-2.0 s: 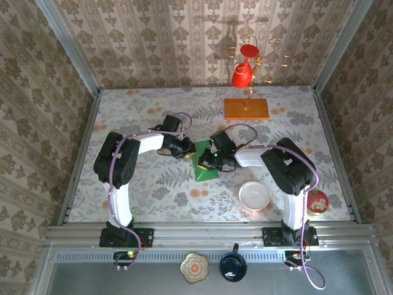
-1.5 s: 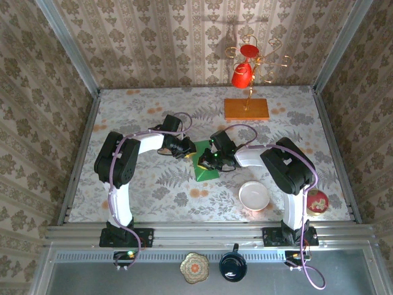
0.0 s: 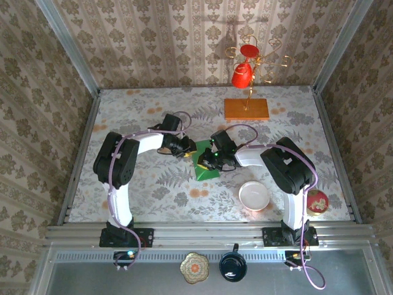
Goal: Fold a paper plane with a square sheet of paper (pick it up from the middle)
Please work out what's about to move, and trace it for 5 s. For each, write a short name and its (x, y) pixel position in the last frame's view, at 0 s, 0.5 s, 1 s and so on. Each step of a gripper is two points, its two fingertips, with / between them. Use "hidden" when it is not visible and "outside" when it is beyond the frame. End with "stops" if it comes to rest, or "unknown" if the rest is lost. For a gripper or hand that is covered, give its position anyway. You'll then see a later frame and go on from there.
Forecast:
robot's left gripper: (193, 152)/(196, 151) (176, 151)/(182, 147) (191, 157)/(194, 156) (196, 161)/(196, 161) (196, 162)/(196, 162) (196, 162)/(196, 162) (196, 162)/(196, 162) (201, 159)/(202, 159) (204, 171)/(205, 171) (204, 173)/(205, 173) (203, 175)/(203, 175)
robot's right gripper: (199, 163)/(201, 164) (195, 160)/(201, 164) (197, 161)/(202, 164) (201, 164)/(202, 164) (201, 164)/(202, 164) (204, 161)/(204, 161) (211, 161)/(211, 162) stops

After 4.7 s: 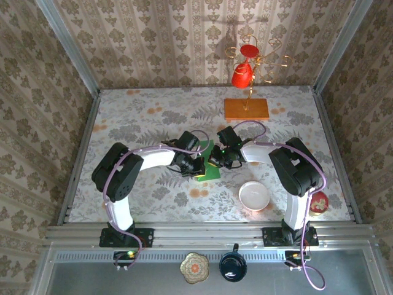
robot's left gripper: (204, 174)/(204, 174) (202, 175)/(203, 175) (192, 183)/(192, 183) (200, 172)/(201, 172) (197, 174)/(197, 174) (196, 174)/(197, 174) (196, 174)/(197, 174) (196, 169)/(196, 169) (195, 171)/(195, 171) (196, 171)/(196, 171) (195, 176)/(195, 176)
robot's right gripper: (211, 162)/(212, 162) (212, 162)/(212, 162) (211, 162)/(212, 162) (210, 161)/(210, 161) (210, 160)/(210, 160) (204, 161)/(204, 161) (203, 167)/(203, 167) stops

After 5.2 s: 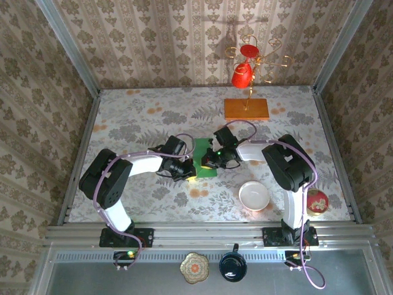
green paper sheet: (205, 158) (205, 157) (205, 157) (205, 157) (205, 157) (204, 157) (202, 155) (197, 144) (190, 135) stops
robot's left gripper: (195, 176)/(195, 176) (195, 176)/(196, 175) (197, 159)/(200, 158) (196, 161)/(200, 159) (196, 162)/(200, 159) (196, 162)/(200, 159) (190, 161)/(196, 156) (172, 152)/(184, 143) (180, 147)/(187, 140) (184, 141)/(187, 138) (185, 139)/(186, 138)
robot's right gripper: (203, 164)/(203, 165) (217, 149)/(217, 150) (215, 153)/(221, 157) (210, 158)/(216, 162) (208, 157)/(213, 161) (204, 156)/(207, 158) (205, 157)/(206, 157) (198, 142)/(199, 142) (193, 134)/(193, 134) (193, 133)/(194, 133) (195, 136)/(195, 137)

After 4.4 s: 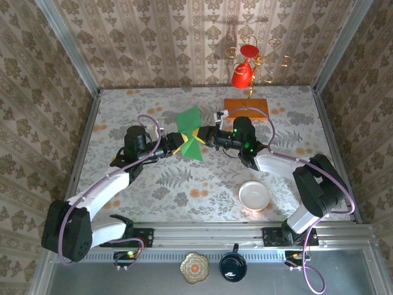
green paper sheet: (190, 133) (191, 135) (182, 133) (174, 130) (177, 146) (178, 151) (177, 152) (178, 154) (186, 156) (194, 159) (197, 159)
robot's left gripper: (184, 142)/(187, 138) (185, 139)/(186, 137) (184, 142)/(185, 142) (172, 137)/(172, 137) (176, 147)/(177, 148) (181, 152)/(190, 153) (144, 163)/(160, 153) (142, 164)/(158, 153) (150, 165)/(166, 155) (165, 166)/(181, 159) (175, 168)/(188, 163)
robot's right gripper: (193, 132)/(193, 133) (195, 137)/(195, 137) (199, 136)/(202, 141) (222, 136)/(233, 142) (236, 134)/(247, 141) (237, 136)/(248, 142) (184, 154)/(194, 156) (173, 161)/(181, 162) (190, 168)/(198, 167) (199, 161)/(206, 164) (198, 160)/(204, 163)

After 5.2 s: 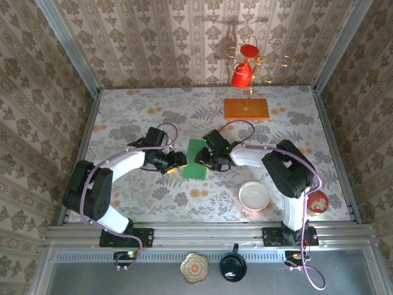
robot's left gripper: (176, 169)/(186, 164) (180, 172)/(187, 170) (181, 174)/(188, 171) (184, 168)/(190, 166) (184, 163)/(188, 161) (183, 165)/(188, 163) (186, 164)/(190, 162) (186, 162)/(190, 160) (188, 160)/(188, 160) (186, 156)/(186, 156) (186, 155)/(186, 155)
robot's right gripper: (198, 161)/(205, 164) (198, 160)/(204, 163) (199, 160)/(204, 163) (199, 160)/(204, 163) (199, 160)/(204, 163) (199, 160)/(204, 163) (199, 160)/(204, 163) (199, 160)/(204, 163) (199, 156)/(208, 159) (196, 158)/(206, 153) (190, 173)/(197, 162)

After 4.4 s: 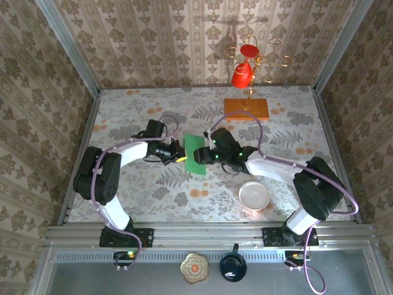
green paper sheet: (195, 154) (194, 154) (193, 154) (192, 154) (191, 155) (193, 162) (194, 165) stops
robot's left gripper: (186, 157)/(187, 157) (186, 155)/(186, 155) (186, 155)/(186, 155) (186, 155)/(186, 155) (183, 157)/(186, 154) (177, 151)/(183, 147) (192, 157)/(196, 156) (193, 158)/(195, 158) (194, 158)/(195, 158) (186, 154)/(189, 153) (186, 156)/(187, 155)
robot's right gripper: (196, 153)/(208, 151) (190, 172)/(198, 161) (191, 169)/(197, 160) (191, 165)/(196, 158) (193, 164)/(193, 162) (194, 176)/(194, 176) (194, 178)/(195, 178) (198, 172)/(198, 172) (201, 169)/(201, 169) stops

